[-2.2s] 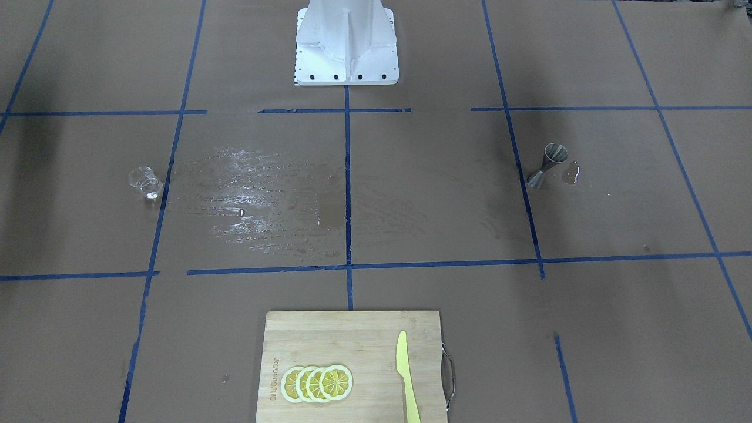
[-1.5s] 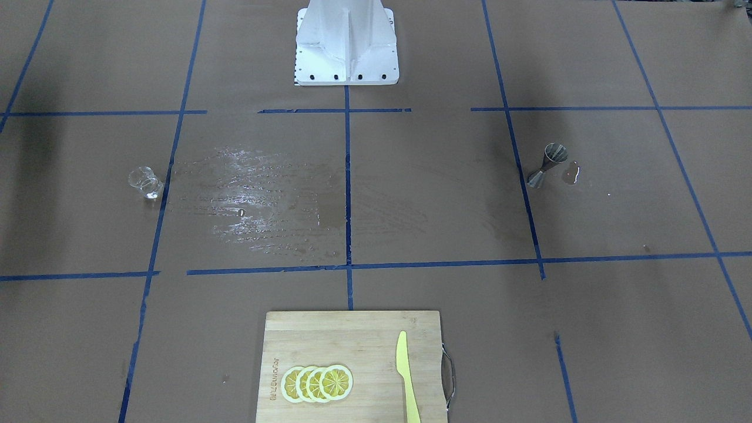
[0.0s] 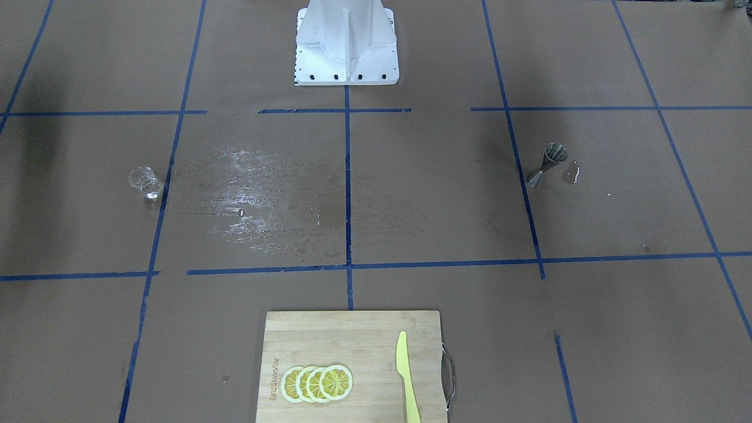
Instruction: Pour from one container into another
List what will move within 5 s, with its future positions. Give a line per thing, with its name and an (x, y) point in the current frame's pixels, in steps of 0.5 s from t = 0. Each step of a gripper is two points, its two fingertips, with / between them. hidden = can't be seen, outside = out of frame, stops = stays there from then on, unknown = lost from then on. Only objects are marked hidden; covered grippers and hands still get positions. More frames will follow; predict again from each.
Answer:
robot's left gripper: outside outside outside/(734, 116) (722, 154)/(678, 136) (636, 161)/(592, 147) (594, 148)/(551, 140) (574, 140)/(534, 136) (581, 142)/(542, 141) (577, 143)/(537, 143) (570, 155)/(531, 156) (563, 164)/(525, 166)

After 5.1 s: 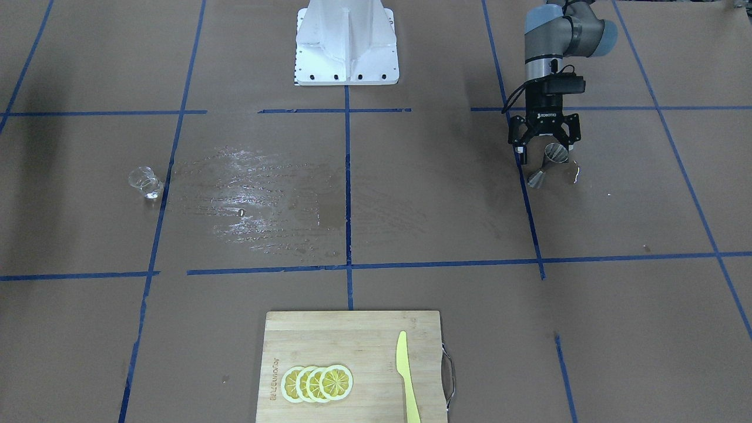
robot's left gripper: (563, 166)/(527, 168) (565, 172)/(532, 173) (562, 173)/(534, 175) (562, 175)/(537, 176) (559, 175)/(537, 176) (557, 176)/(536, 177) (553, 176)/(539, 177) (551, 176)/(542, 176) (549, 172)/(540, 172) (545, 167)/(536, 167) (542, 165)/(533, 164)
robot's right gripper: outside outside outside outside outside outside outside outside outside outside (92, 173)/(45, 196)

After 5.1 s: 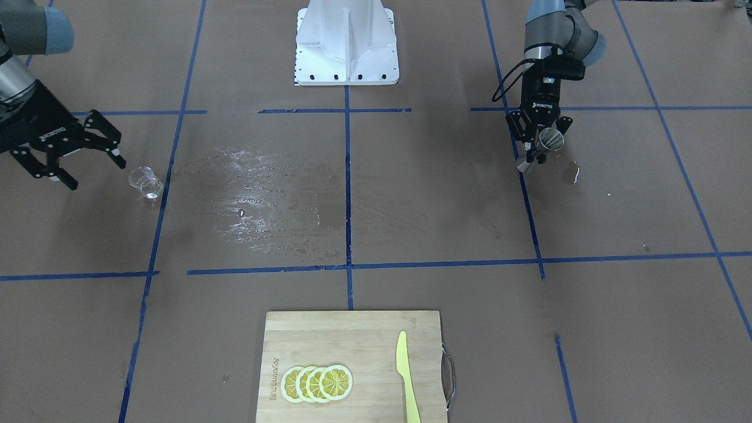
steel jigger: (542, 149) (541, 148) (534, 147) (528, 145) stops
robot's left gripper: (540, 164)/(531, 163) (540, 162)/(530, 161) (533, 161)/(524, 160) (528, 160)/(518, 159) stops
robot's right gripper: (125, 167)/(79, 189) (196, 147)/(152, 163) (203, 134)/(159, 142) (183, 145)/(142, 151) (175, 156)/(134, 161) (169, 168)/(128, 171) (175, 179)/(133, 181) (174, 184)/(132, 185) (172, 189)/(131, 190) (177, 197)/(137, 197) (172, 203)/(147, 203)

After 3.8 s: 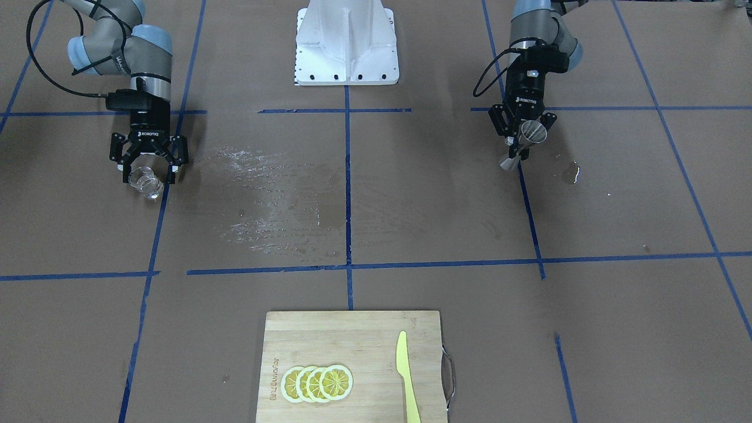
steel jigger: (524, 143) (524, 143) (524, 142) (524, 141) (519, 141) (504, 145) (461, 158) (417, 171) (380, 181) (365, 184) (349, 187)
clear glass cup: (146, 183) (149, 183) (153, 183) (156, 183) (172, 179) (194, 172) (227, 162) (260, 152) (288, 145) (293, 145) (298, 145)
robot's left gripper: (523, 159)/(514, 158) (523, 159)/(514, 157) (523, 158)/(513, 156) (523, 157)/(513, 156) (520, 157)/(510, 155) (505, 158)/(495, 157) (451, 164)/(441, 162) (408, 182)/(397, 179) (381, 199)/(371, 197) (358, 204)/(349, 201) (349, 203)/(339, 200)
robot's right gripper: (174, 187)/(132, 188) (174, 193)/(133, 194) (175, 200)/(140, 200) (174, 202)/(151, 203) (178, 195)/(152, 197) (224, 191)/(195, 194) (287, 177)/(257, 182) (310, 165)/(280, 171) (314, 153)/(284, 159) stops

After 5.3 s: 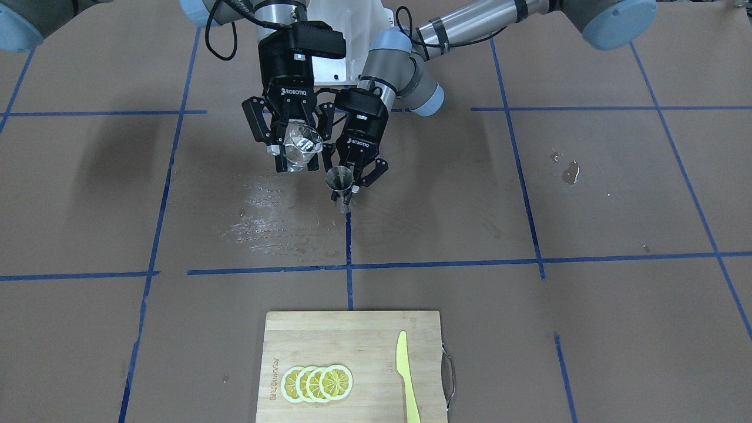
robot's right gripper: (321, 157)/(293, 159) (320, 159)/(294, 159) (319, 160)/(295, 159) (316, 161)/(296, 160) (313, 161)/(297, 160) (315, 163)/(301, 161) (310, 164)/(300, 163) (306, 165)/(299, 163) (305, 164)/(299, 162) (305, 163)/(300, 160) (317, 160)/(302, 157)

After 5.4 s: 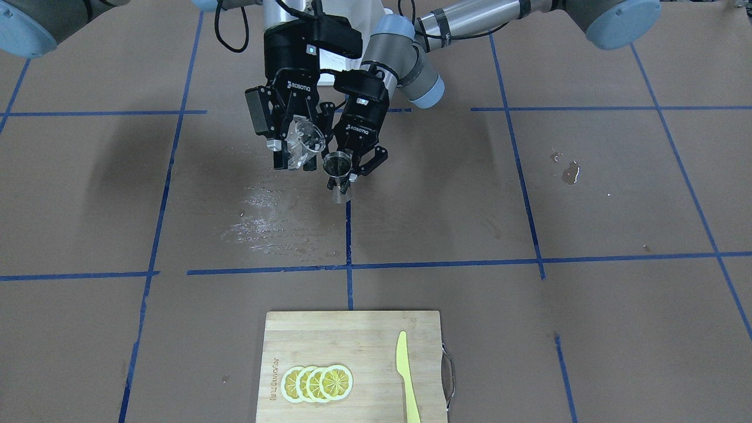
steel jigger: (338, 175) (402, 165) (465, 156) (528, 150) (580, 156) (573, 158) (567, 160) (561, 158) (555, 157) (550, 155) (549, 154)
clear glass cup: (302, 142) (256, 149) (209, 156) (172, 162) (167, 167) (170, 167) (172, 167) stops
robot's left gripper: (341, 192)/(331, 189) (379, 181)/(369, 178) (441, 169)/(430, 165) (530, 166)/(520, 163) (581, 172)/(571, 170) (589, 176)/(580, 174) (566, 175)/(557, 174) (556, 172)/(547, 170) (551, 170)/(542, 168) stops
robot's right gripper: (319, 156)/(294, 154) (274, 151)/(239, 152) (237, 165)/(204, 167) (194, 178)/(163, 182) (192, 184)/(161, 188) (194, 185)/(163, 188) (197, 184)/(166, 188) stops

